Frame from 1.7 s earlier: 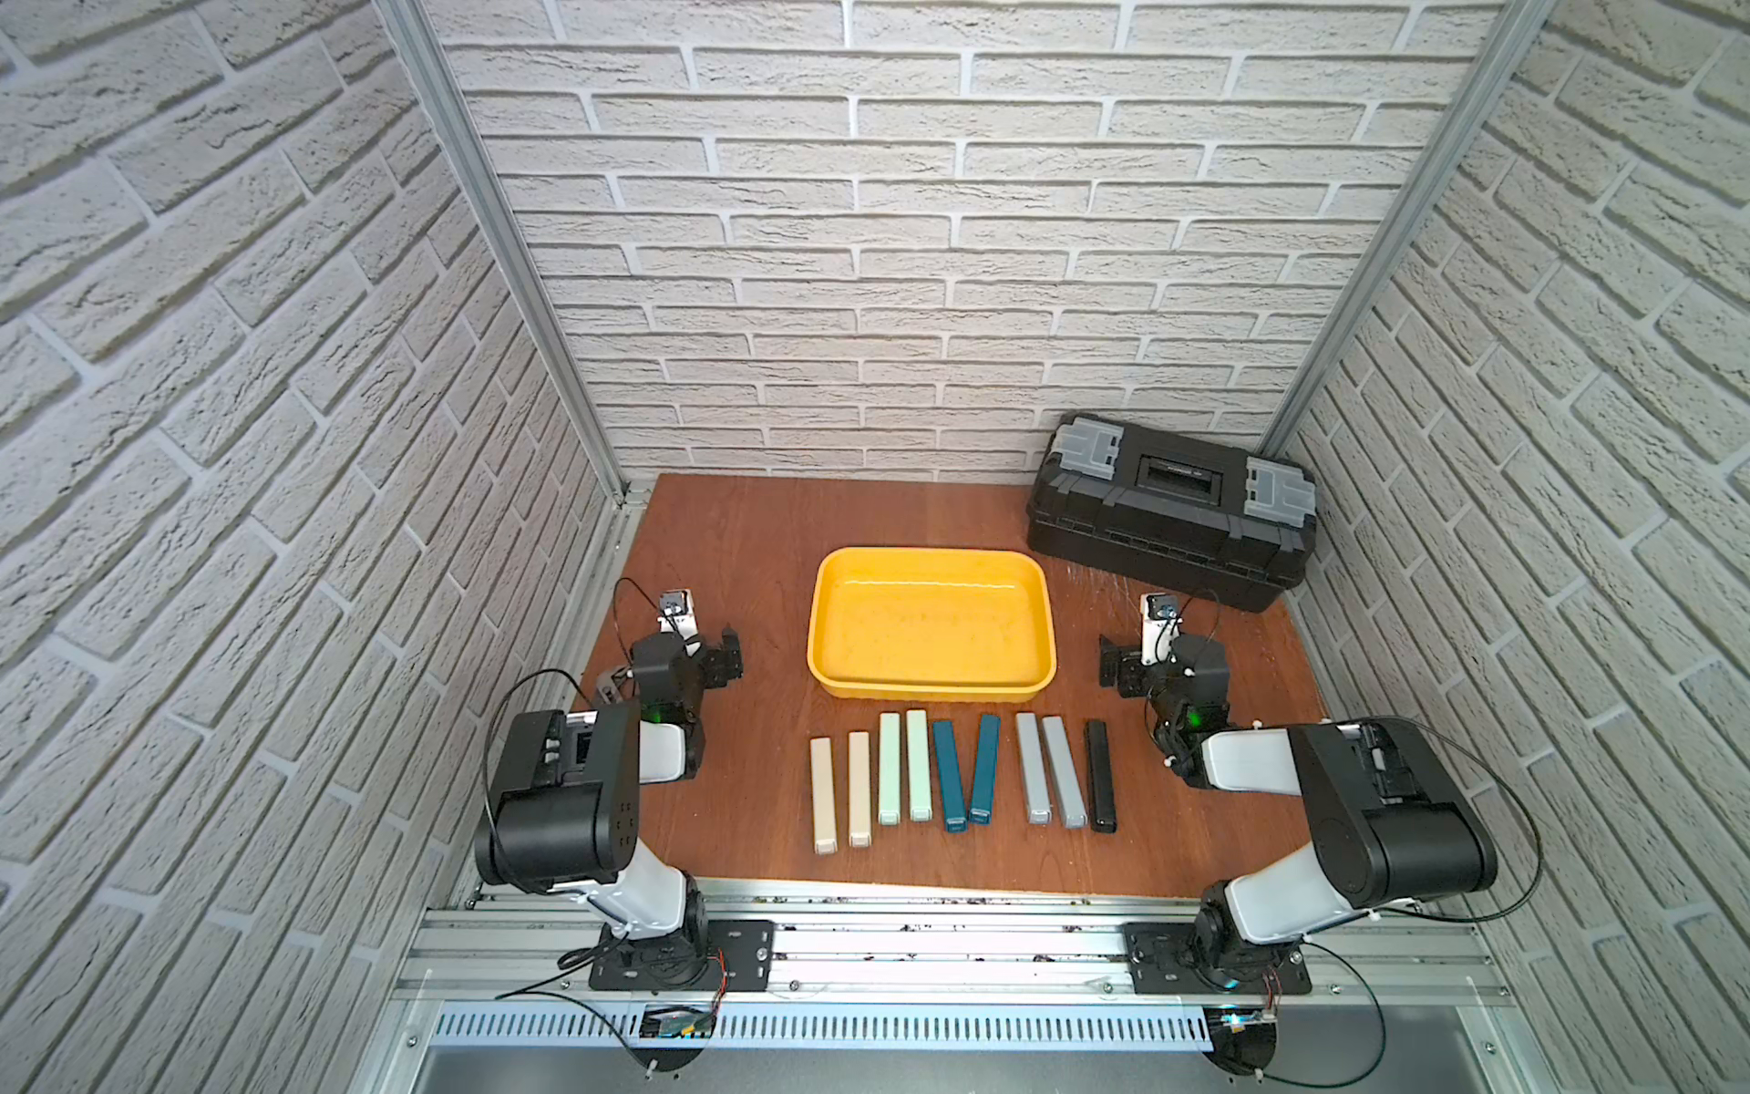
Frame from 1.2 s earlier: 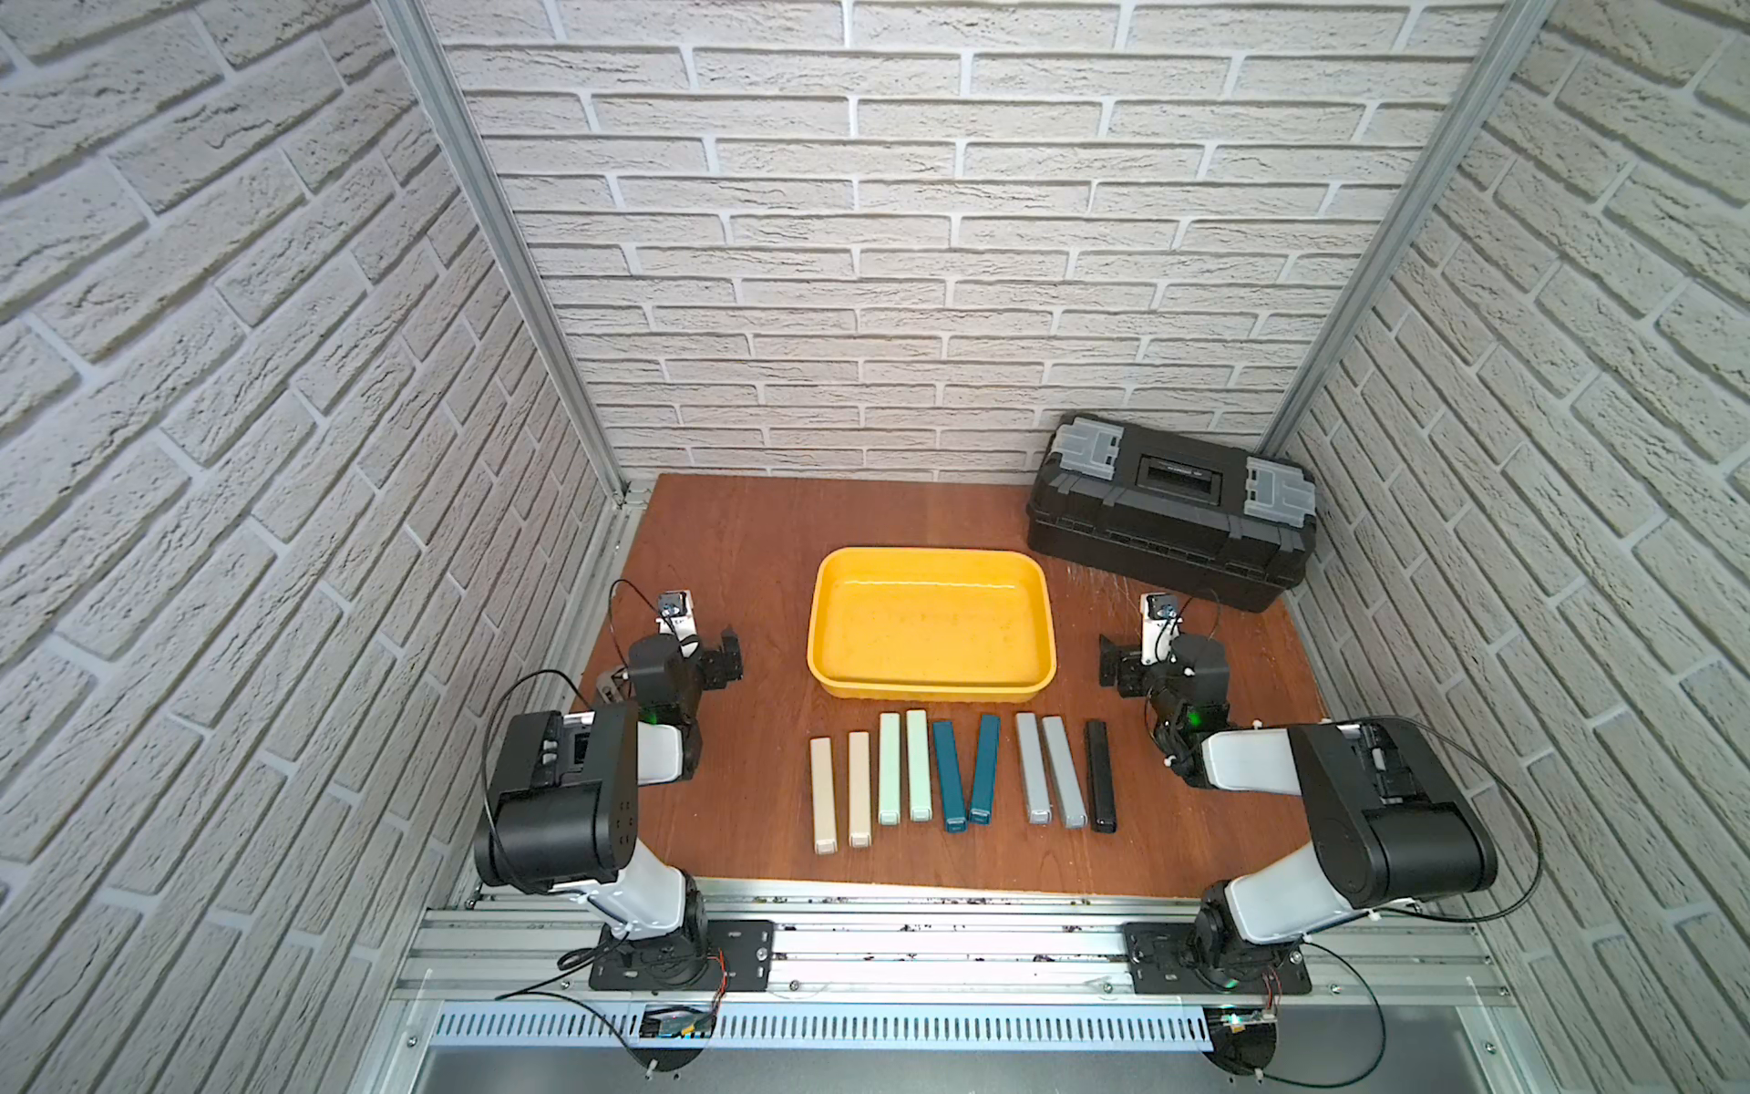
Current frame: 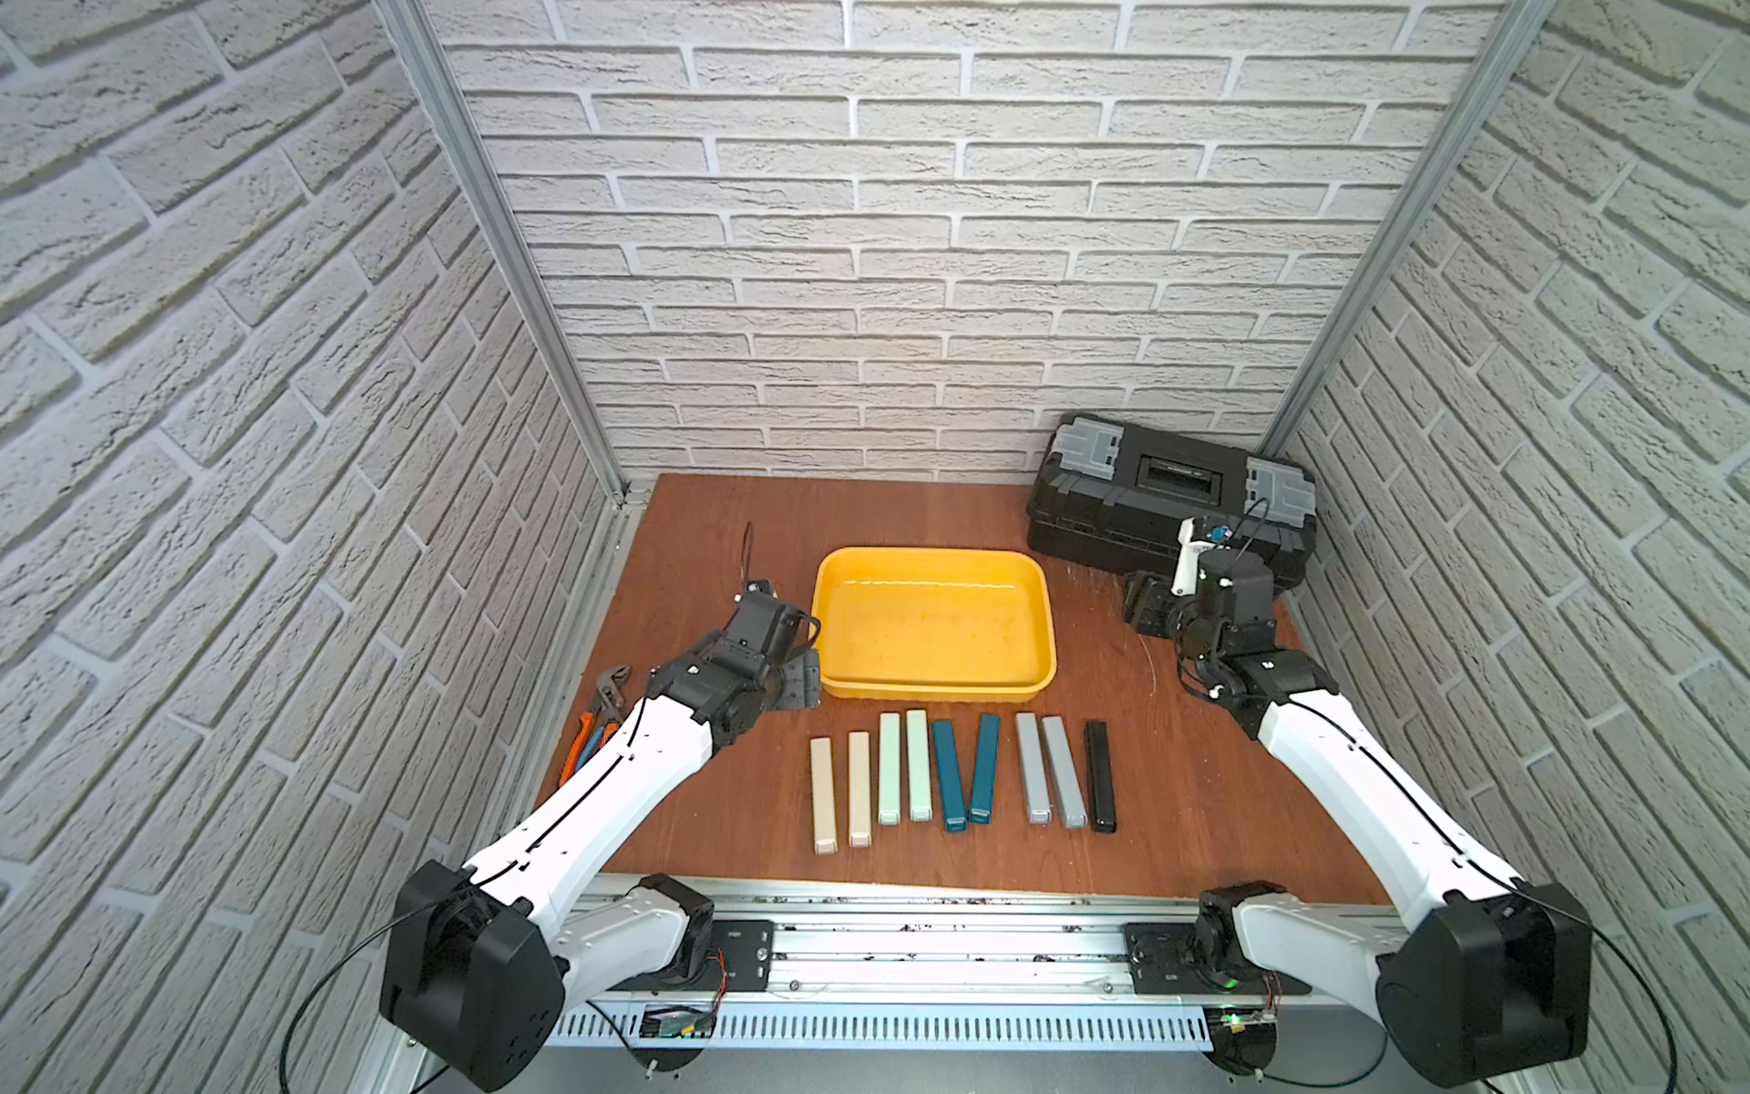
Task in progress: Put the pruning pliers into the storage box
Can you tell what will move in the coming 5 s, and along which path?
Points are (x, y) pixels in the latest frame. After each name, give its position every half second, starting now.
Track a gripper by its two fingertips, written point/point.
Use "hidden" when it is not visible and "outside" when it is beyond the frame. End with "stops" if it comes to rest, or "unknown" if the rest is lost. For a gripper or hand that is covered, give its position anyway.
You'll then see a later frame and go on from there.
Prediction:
beige bar: (823, 796) (823, 796) (823, 796) (823, 796) (819, 796) (811, 797) (809, 726) (833, 621) (855, 596) (853, 609) (849, 613)
robot's left gripper: (746, 676)/(809, 673) (771, 779)/(833, 774) (770, 794)/(830, 785) (775, 793)/(833, 783) (790, 797)/(833, 792) (806, 793)/(825, 791) (801, 744)/(821, 740) (827, 604)/(844, 602) (861, 593)/(877, 593) (852, 608)/(867, 608) (846, 613)/(861, 613)
robot's right gripper: (1123, 579)/(1166, 587) (1077, 593)/(1104, 591) (1052, 610)/(1080, 606) (1042, 617)/(1070, 613) (1011, 633)/(1038, 629) (994, 638)/(1019, 633) (992, 634)/(1017, 628) (1004, 628)/(1031, 622) (1012, 634)/(1039, 629) (1006, 648)/(1032, 643) (1004, 651)/(1029, 646)

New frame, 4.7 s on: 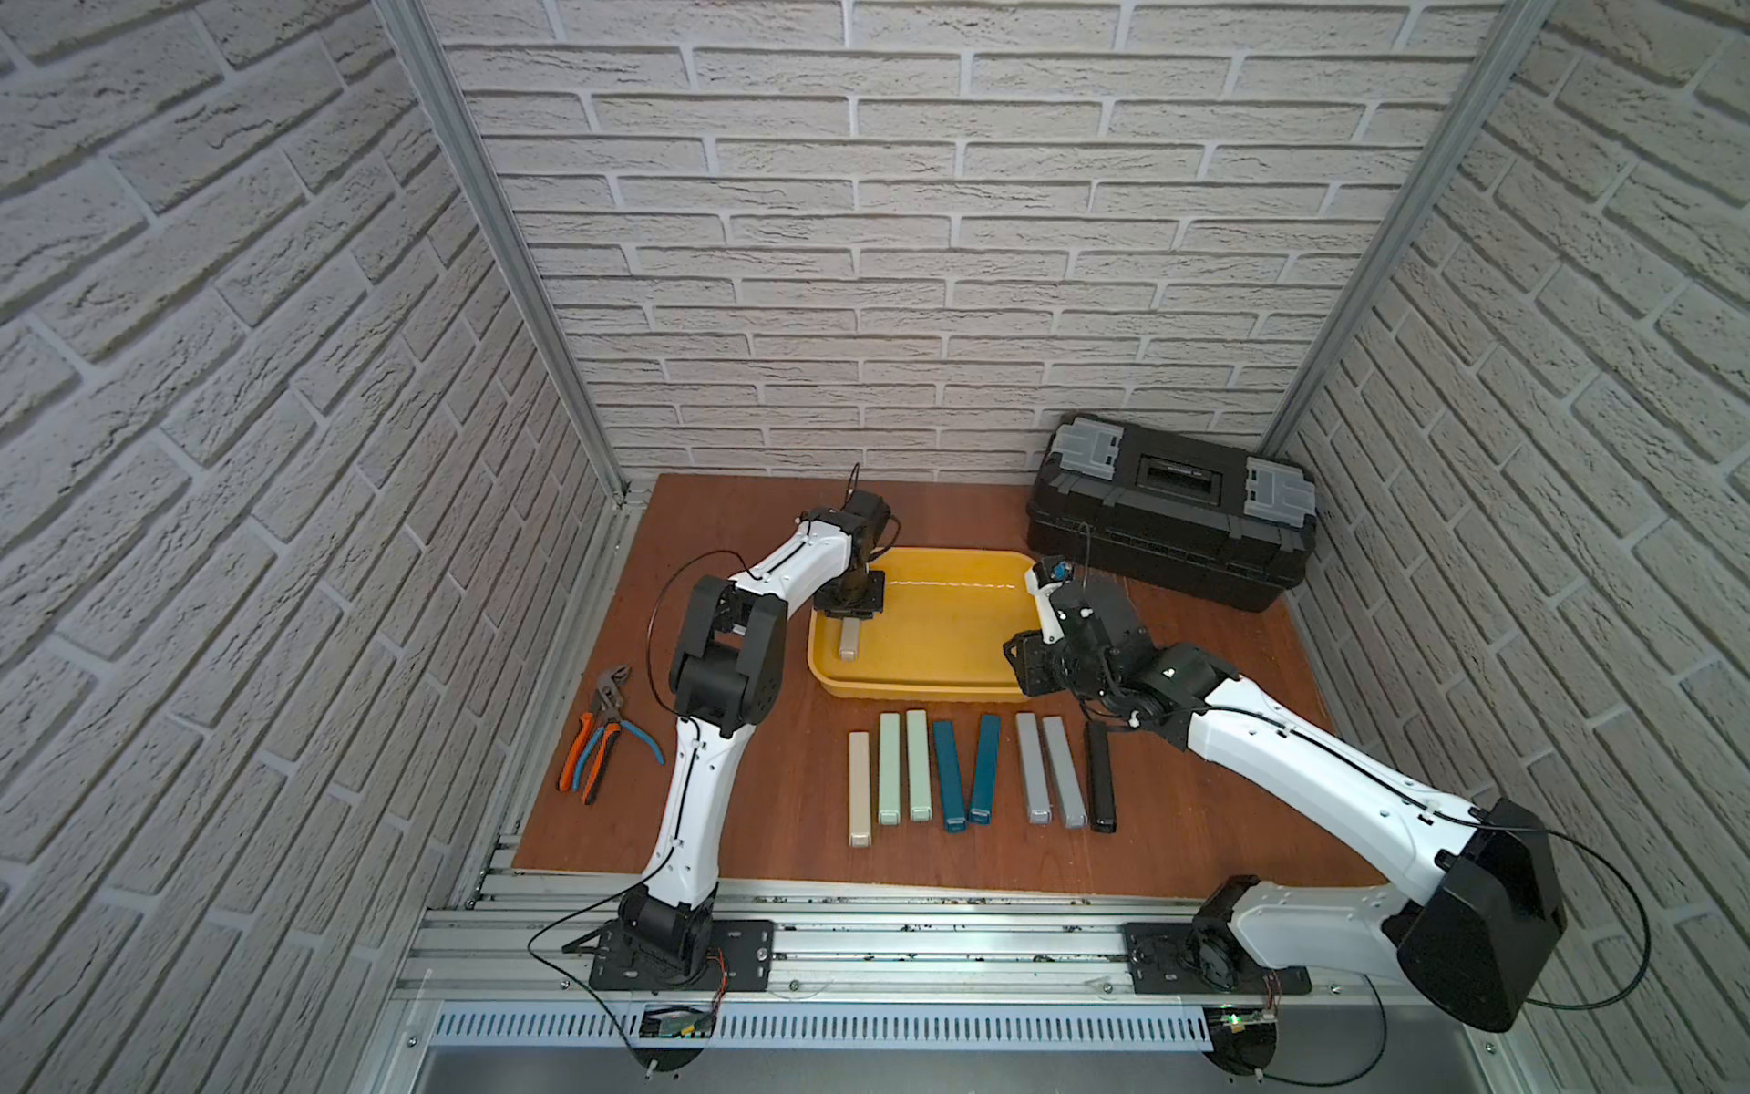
beige bar: (859, 788) (859, 788) (859, 788) (859, 788) (859, 788) (859, 788) (859, 788) (858, 788) (853, 788) (853, 787) (855, 723)
robot's left gripper: (849, 615)/(864, 616) (845, 613)/(861, 613) (835, 600)/(866, 601) (846, 562)/(882, 563) (841, 702)/(886, 706) (830, 777)/(874, 775) (830, 774)/(872, 768) (826, 777)/(866, 773) (830, 778)/(866, 775) (845, 780)/(865, 778) (846, 750)/(865, 747)

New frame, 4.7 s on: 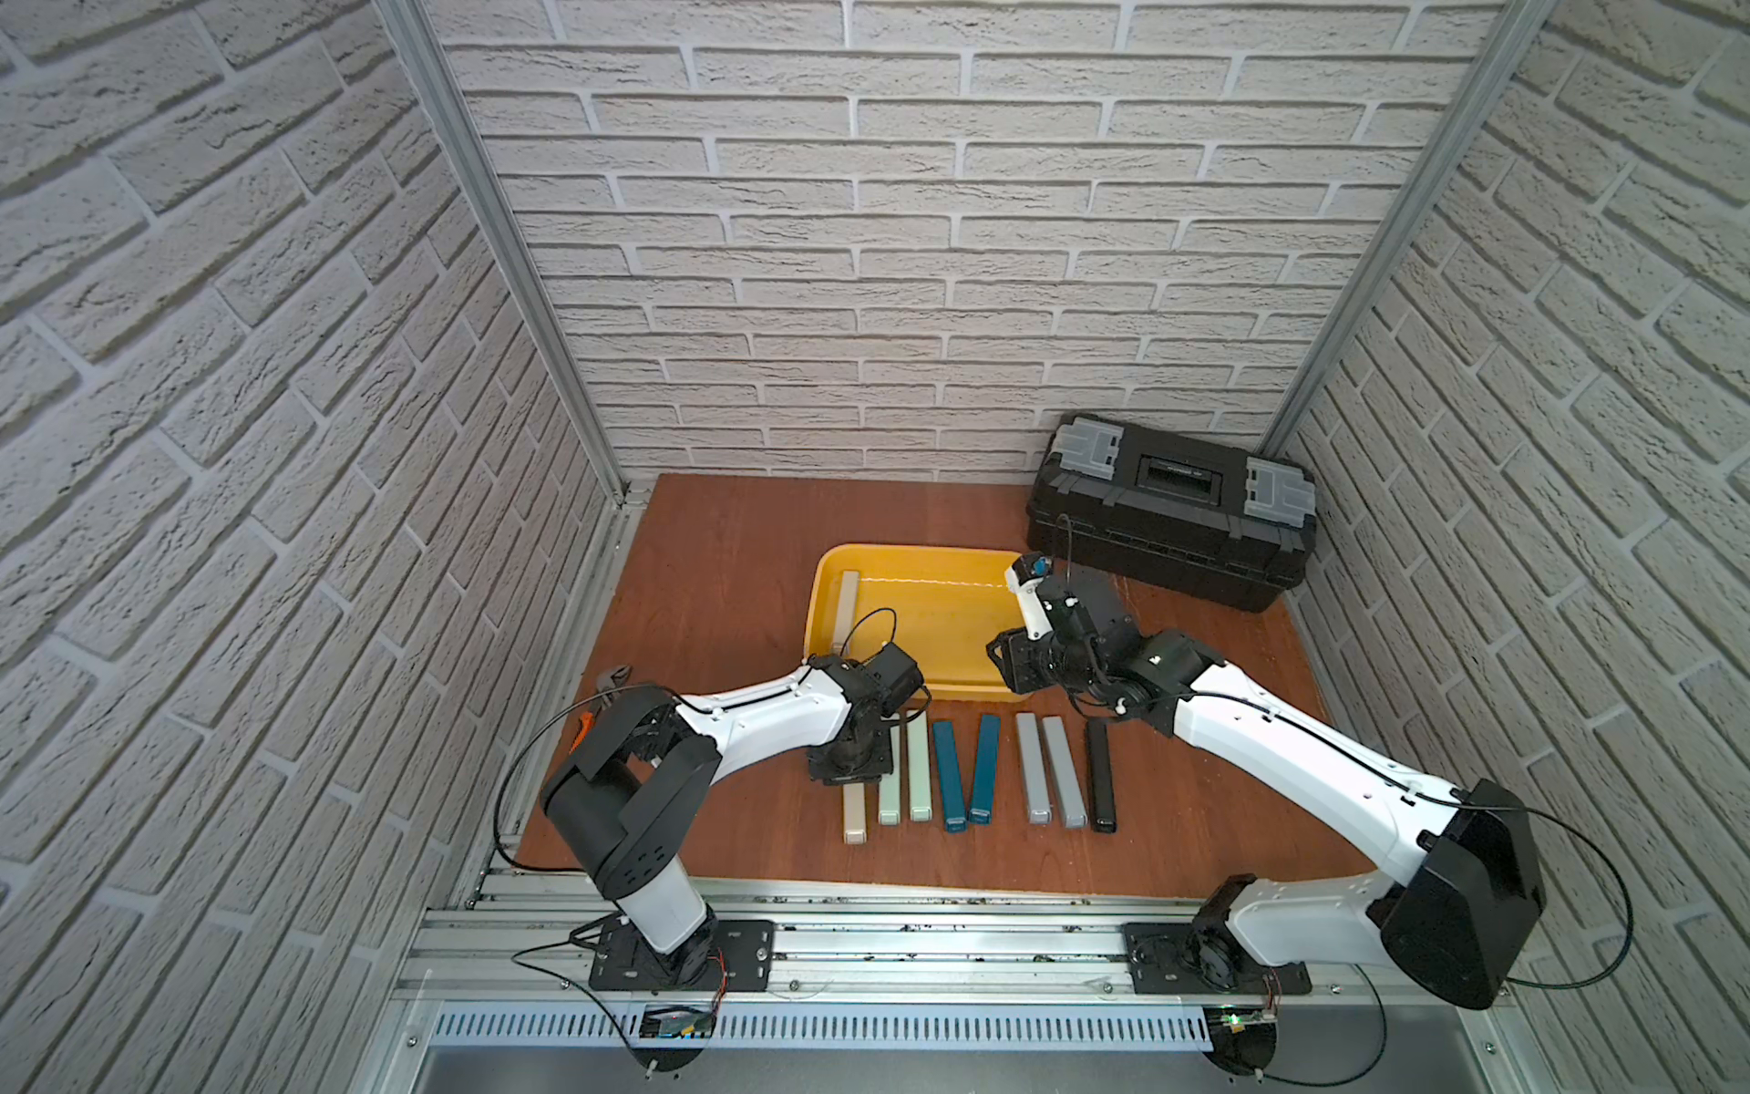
beige bar: (853, 785) (857, 682) (868, 610) (883, 600) (881, 610) stops
robot's left gripper: (845, 778)/(864, 776) (852, 689)/(871, 686) (868, 586)/(887, 585) (883, 590)/(899, 590) (877, 605)/(893, 606) (867, 608)/(883, 609) (864, 603)/(888, 603) (883, 550)/(915, 549) (850, 664)/(890, 669) (860, 766)/(901, 770) (866, 768)/(907, 769)
robot's right gripper: (987, 651)/(1013, 644) (984, 648)/(1010, 642) (1001, 637)/(1028, 631) (1008, 637)/(1035, 630) (1003, 645)/(1030, 638) (1001, 648)/(1029, 641) (998, 649)/(1027, 641) (1006, 633)/(1035, 625) (1009, 631)/(1048, 620) (996, 642)/(1036, 631) (993, 645)/(1032, 635)

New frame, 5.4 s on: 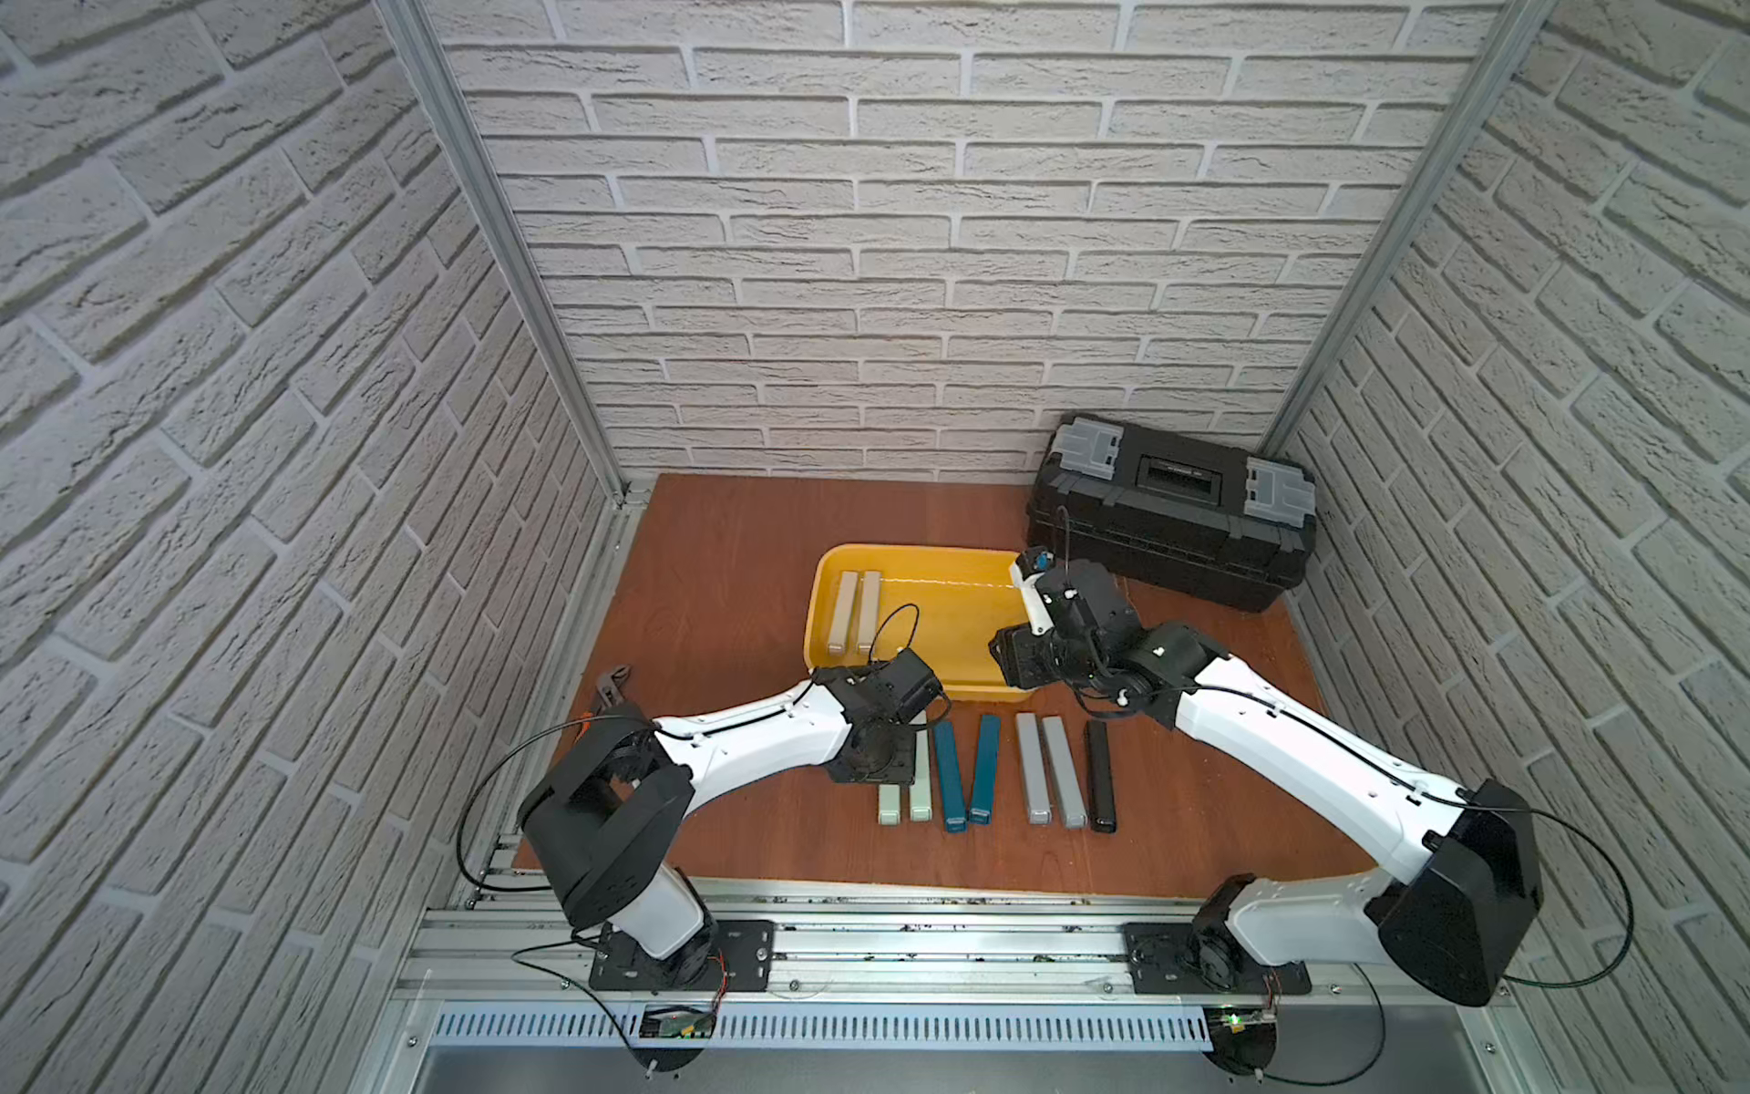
pale green bar: (889, 769) (885, 769) (882, 766) (879, 738) (886, 629) (909, 600) (902, 605) stops
robot's left gripper: (862, 770)/(902, 770) (863, 772)/(900, 773) (874, 772)/(893, 773) (875, 744)/(894, 744) (885, 632)/(904, 630) (908, 602)/(925, 603) (898, 610)/(914, 611) (891, 609)/(907, 609) (888, 609)/(905, 608) (890, 600)/(916, 600) (880, 554)/(917, 553)

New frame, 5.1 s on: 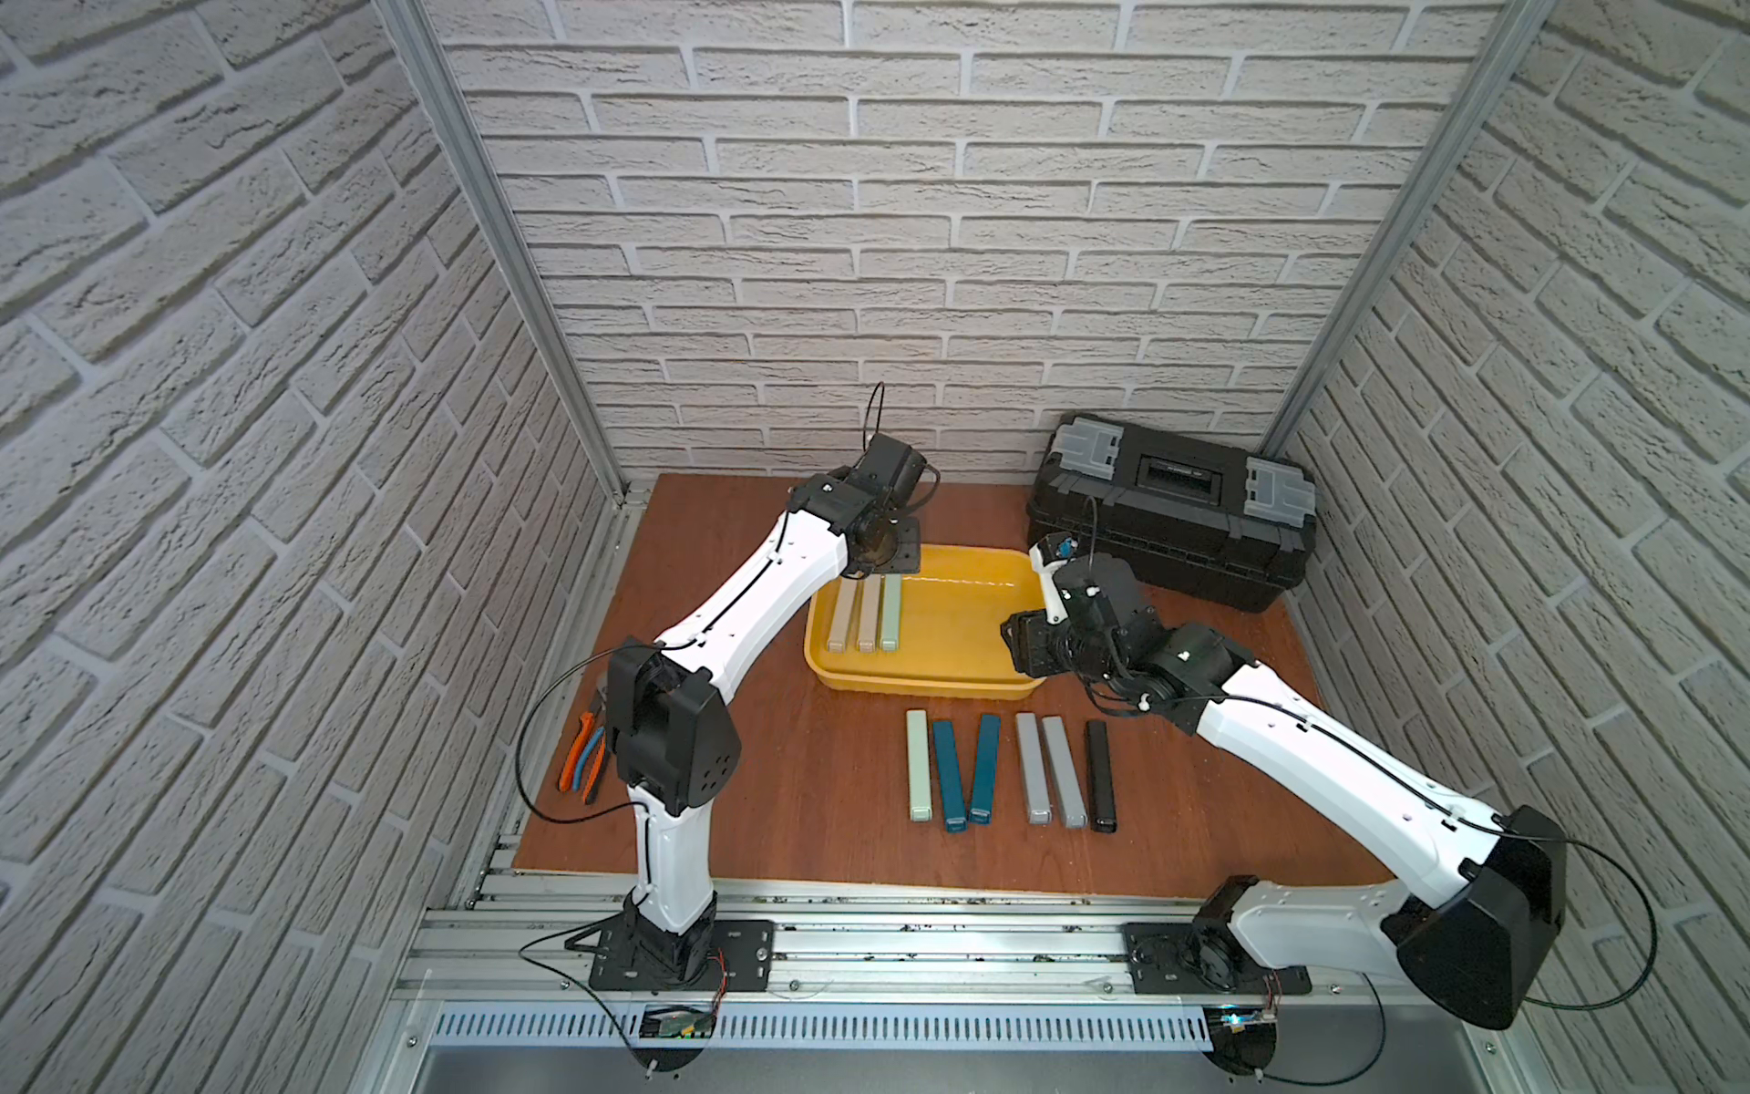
pale green bar: (919, 766) (919, 766) (919, 766) (919, 766) (915, 766) (912, 764) (909, 758) (907, 706) (918, 610) (927, 587) (929, 600)
robot's left gripper: (874, 557)/(913, 557) (877, 691)/(918, 695) (893, 768)/(935, 771) (896, 781)/(937, 783) (889, 788)/(926, 789) (897, 776)/(927, 778) (900, 777)/(918, 779) (900, 720)/(920, 720) (919, 595)/(937, 596) (926, 596)/(942, 598) (929, 606)/(944, 607)
robot's right gripper: (1002, 631)/(1044, 622) (1004, 631)/(1045, 623) (1001, 636)/(1043, 628) (999, 639)/(1041, 631) (996, 643)/(1038, 634) (997, 647)/(1038, 638) (996, 645)/(1037, 637) (999, 641)/(1040, 632) (1022, 627)/(1065, 617) (1035, 648)/(1080, 636) (1030, 655)/(1074, 642)

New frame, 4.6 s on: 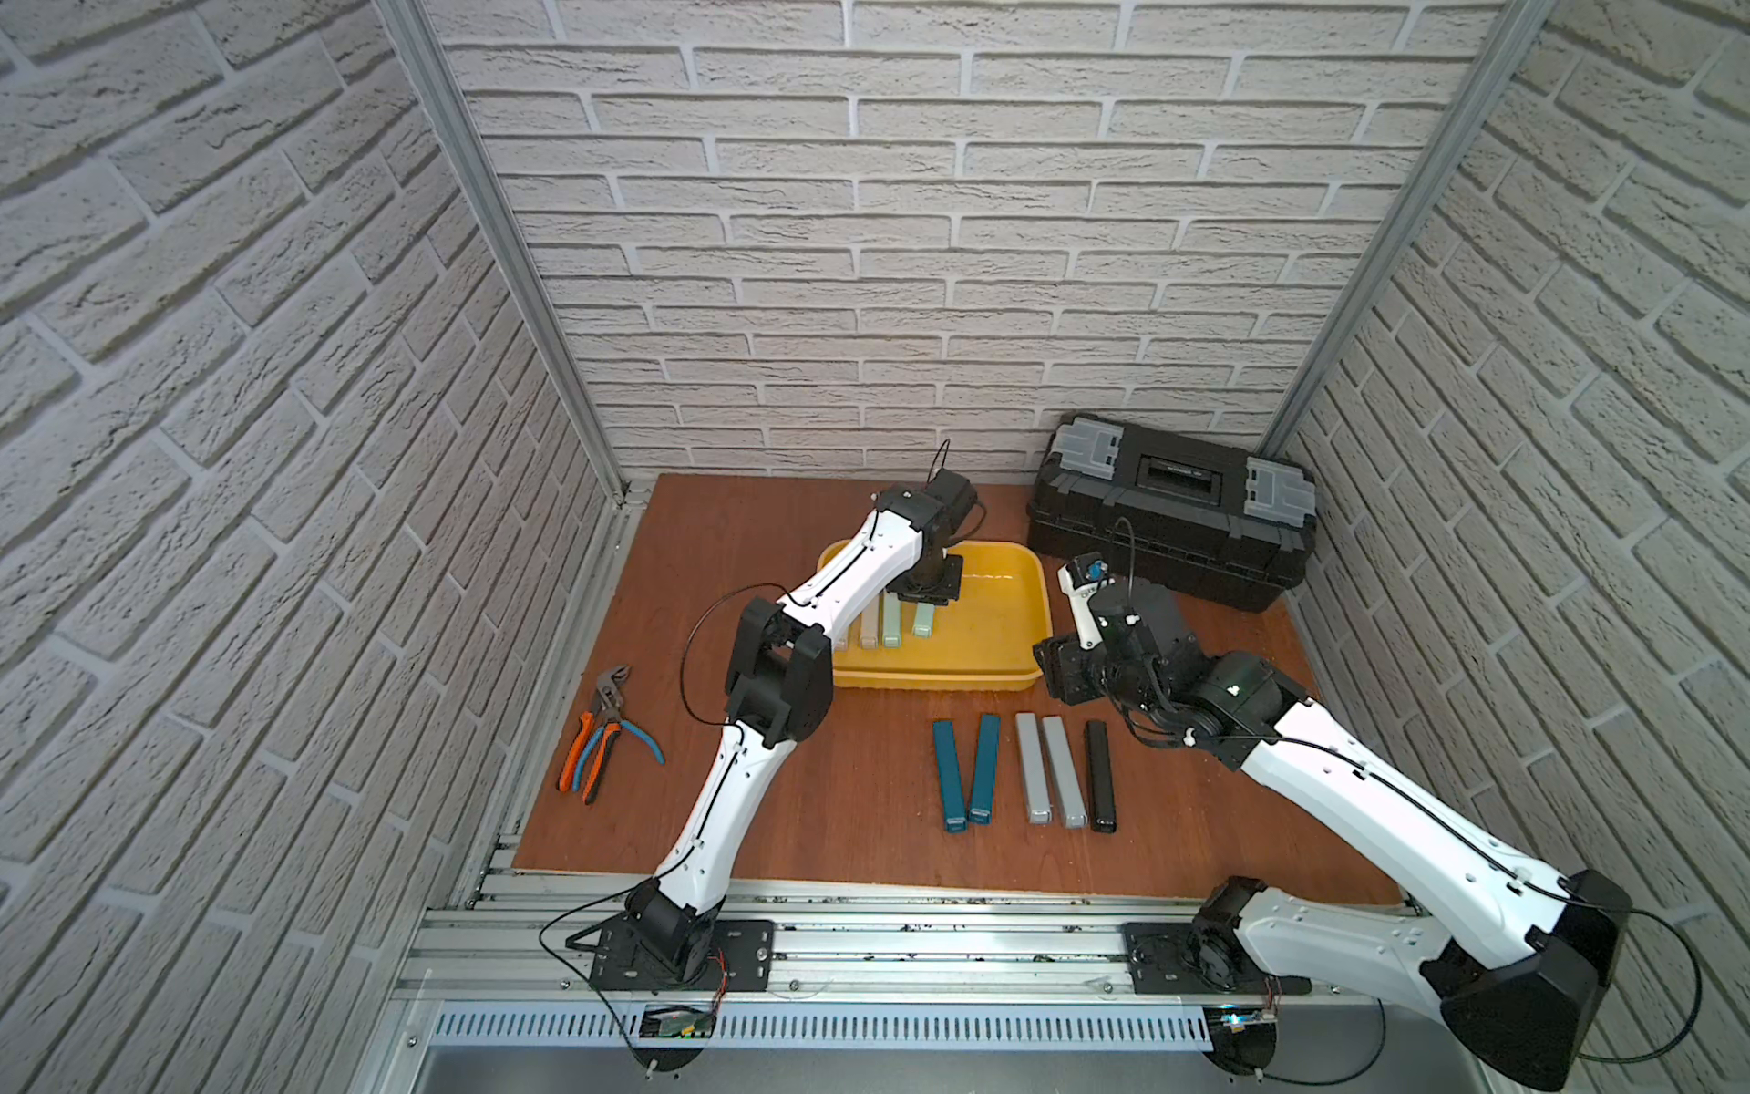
black bar: (1099, 774) (1099, 774) (1099, 774) (1099, 774) (1099, 774) (1099, 774) (1099, 774) (1099, 774) (1099, 774) (1101, 777) (1097, 729)
robot's left gripper: (926, 600)/(942, 602) (928, 609)/(944, 610) (915, 611)/(930, 612) (912, 609)/(928, 610) (911, 586)/(941, 587) (909, 569)/(944, 571) (859, 634)/(902, 637) (847, 664)/(890, 664) (845, 667)/(887, 666) stops
robot's right gripper: (1035, 651)/(1078, 639) (1029, 656)/(1072, 644) (1025, 659)/(1069, 646) (1020, 661)/(1063, 648) (1018, 660)/(1062, 649) (1055, 667)/(1102, 660) (1099, 723)/(1147, 726) (1081, 740)/(1126, 743) (1085, 756)/(1121, 761) (1088, 762)/(1106, 764) (1094, 737)/(1113, 740)

